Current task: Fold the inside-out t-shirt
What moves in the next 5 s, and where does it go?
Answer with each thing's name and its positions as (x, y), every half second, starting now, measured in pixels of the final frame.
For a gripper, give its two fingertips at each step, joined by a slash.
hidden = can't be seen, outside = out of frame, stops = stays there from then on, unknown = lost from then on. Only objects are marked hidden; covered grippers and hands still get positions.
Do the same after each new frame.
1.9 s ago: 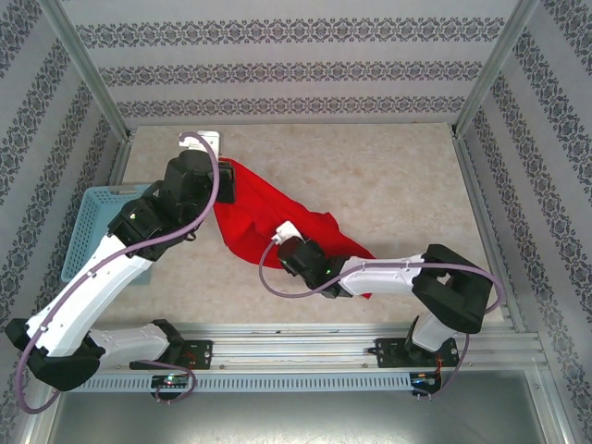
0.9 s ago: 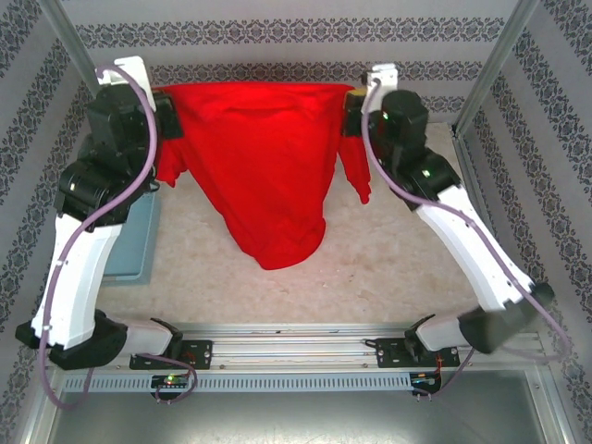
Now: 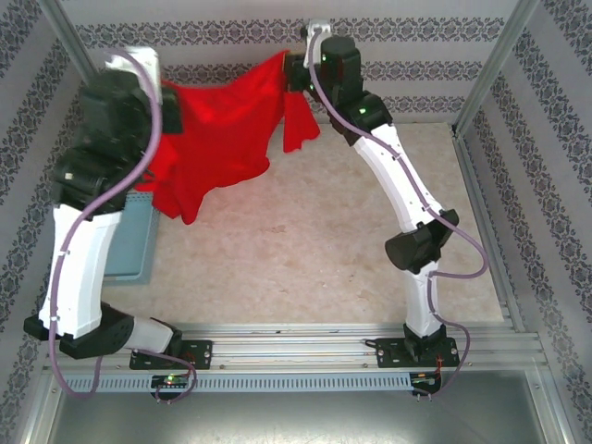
red t-shirt: (222, 139) (259, 196) (280, 215) (292, 219) (303, 223) (312, 227) (311, 231) (311, 233) (310, 225) (310, 221) (310, 241)
robot's left gripper: (161, 87)/(161, 87) (280, 220)/(280, 220) (330, 249)/(344, 257) (224, 194)/(251, 192) (217, 225)/(239, 220) (260, 267)/(280, 265) (231, 193)/(253, 186) (238, 188)/(253, 184) (234, 181)/(234, 180) (193, 177)/(193, 177) (198, 275)/(207, 268)
robot's right gripper: (290, 56)/(290, 56) (341, 130)/(341, 130) (356, 131)/(371, 134) (337, 190)/(359, 195) (328, 241)/(350, 249) (373, 227)/(391, 242) (378, 181)/(398, 195) (367, 191)/(384, 202) (374, 185)/(375, 186) (399, 159)/(400, 159) (387, 260)/(402, 269)

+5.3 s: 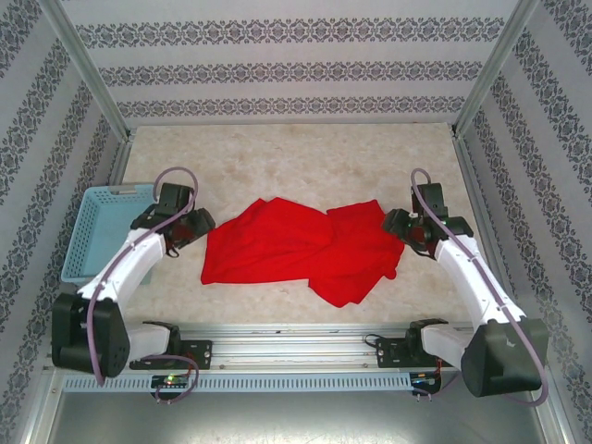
robot's left gripper: (190, 234)/(207, 224) (205, 242)/(219, 237) (211, 232)/(224, 230) (210, 230)/(227, 229) (217, 235)/(224, 235) (219, 230)/(219, 229) (217, 233)/(220, 233) (216, 233)/(223, 232) (212, 235)/(220, 234) (216, 231)/(216, 231) (217, 230)/(217, 230)
robot's right gripper: (390, 225)/(407, 235) (387, 231)/(405, 241) (386, 232)/(404, 241) (386, 232)/(404, 241) (386, 232)/(404, 241) (384, 237)/(403, 246) (374, 213)/(393, 219) (374, 214)/(393, 220) (373, 212)/(393, 219) (368, 209)/(387, 214) (365, 202)/(384, 204)

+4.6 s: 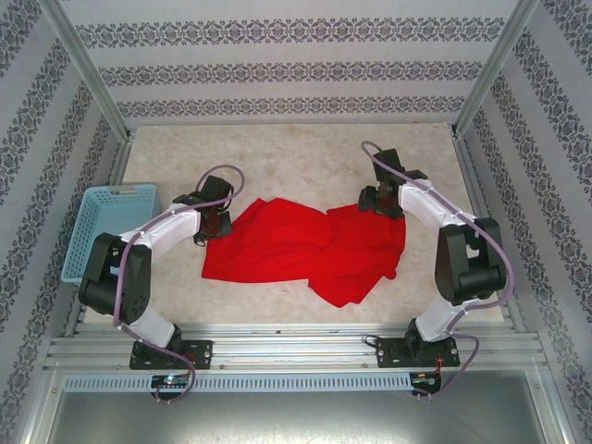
red t-shirt: (308, 248) (308, 248) (314, 243) (320, 237) (328, 231) (346, 219) (363, 206) (337, 213) (307, 222) (317, 210) (343, 184)
robot's left gripper: (216, 231)/(216, 231) (217, 228)/(217, 228) (216, 223)/(216, 223) (201, 208)/(201, 208) (192, 204)/(192, 204) (162, 142)/(162, 142) (115, 130)/(115, 130) (180, 135)/(180, 135) (201, 166)/(202, 166) (195, 136)/(195, 136) (153, 105)/(153, 105)
robot's right gripper: (366, 206)/(386, 211) (365, 201)/(382, 203) (378, 199)/(379, 199) (420, 163)/(420, 163) (440, 176)/(441, 177) (498, 113)/(498, 113) outside (481, 50)/(482, 50) (406, 92)/(406, 92) (408, 78)/(409, 78) (536, 50)/(537, 50)

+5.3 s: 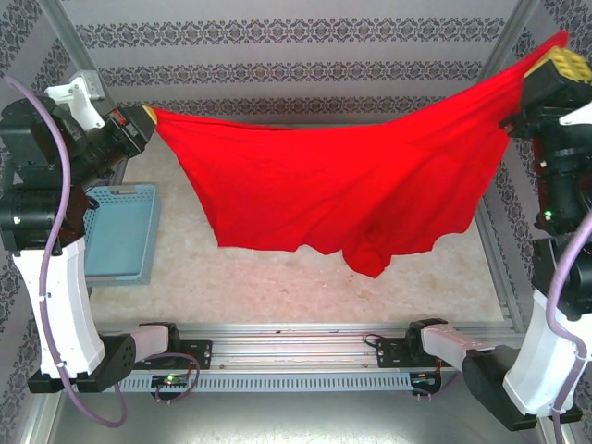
red t-shirt: (358, 168) (339, 180) (306, 194) (299, 189) (314, 185) (349, 176) (345, 199) (303, 224) (293, 221) stops
robot's left gripper: (151, 113)/(151, 113) (145, 111)/(145, 111) (183, 131)/(183, 131) (202, 138)/(202, 138) (187, 131)/(187, 131) (127, 117)/(127, 117) (96, 91)/(96, 91) (179, 127)/(179, 127) (199, 152)/(199, 152) (193, 136)/(193, 136) (199, 139)/(199, 139)
robot's right gripper: (553, 51)/(554, 51) (551, 2)/(553, 2) (399, 46)/(400, 46) (373, 75)/(374, 75) (369, 83)/(370, 82) (505, 76)/(506, 76) outside (407, 65)/(408, 65) (363, 103)/(364, 103) (369, 74)/(369, 74) (361, 116)/(362, 116)

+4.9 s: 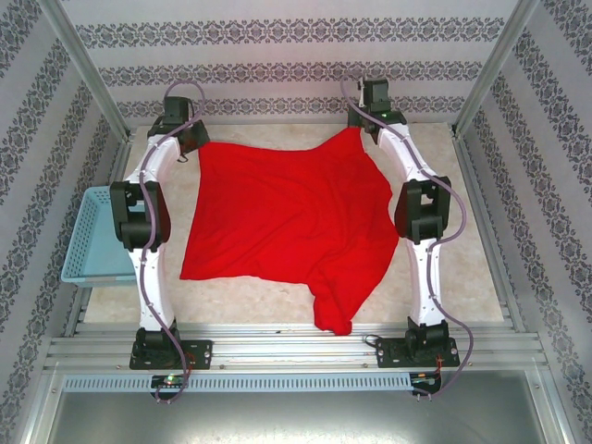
red t-shirt: (294, 218) (294, 216) (293, 223) (294, 232) (294, 235) stops
robot's left gripper: (198, 139)/(198, 139) (202, 147)/(202, 147) (194, 152)/(194, 152) (193, 166)/(193, 166) (192, 197)/(192, 197) (187, 205)/(188, 204) (184, 197)/(187, 195) (177, 189)/(191, 178) (211, 181)/(224, 172) (203, 185)/(215, 176) (205, 184)/(220, 175)
robot's right gripper: (361, 111)/(361, 111) (388, 109)/(389, 109) (385, 136)/(386, 136) (387, 162)/(388, 162) (373, 204)/(373, 205) (375, 215)/(376, 215) (378, 214)/(379, 215) (372, 189)/(393, 198) (357, 174)/(374, 183) (374, 178)/(387, 191) (367, 172)/(383, 182)

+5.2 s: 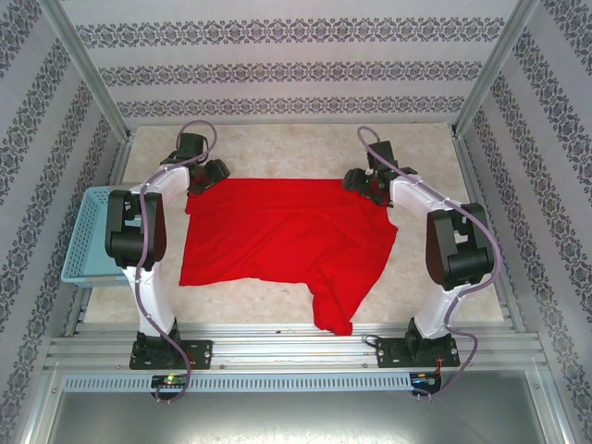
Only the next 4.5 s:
robot's right gripper: (350, 184)/(367, 191) (345, 208)/(357, 210) (348, 213)/(349, 213) (332, 241)/(345, 242) (338, 211)/(355, 213) (318, 234)/(334, 231) (327, 240)/(337, 237) (329, 243)/(330, 243) (316, 251)/(317, 251) (318, 241)/(332, 239)

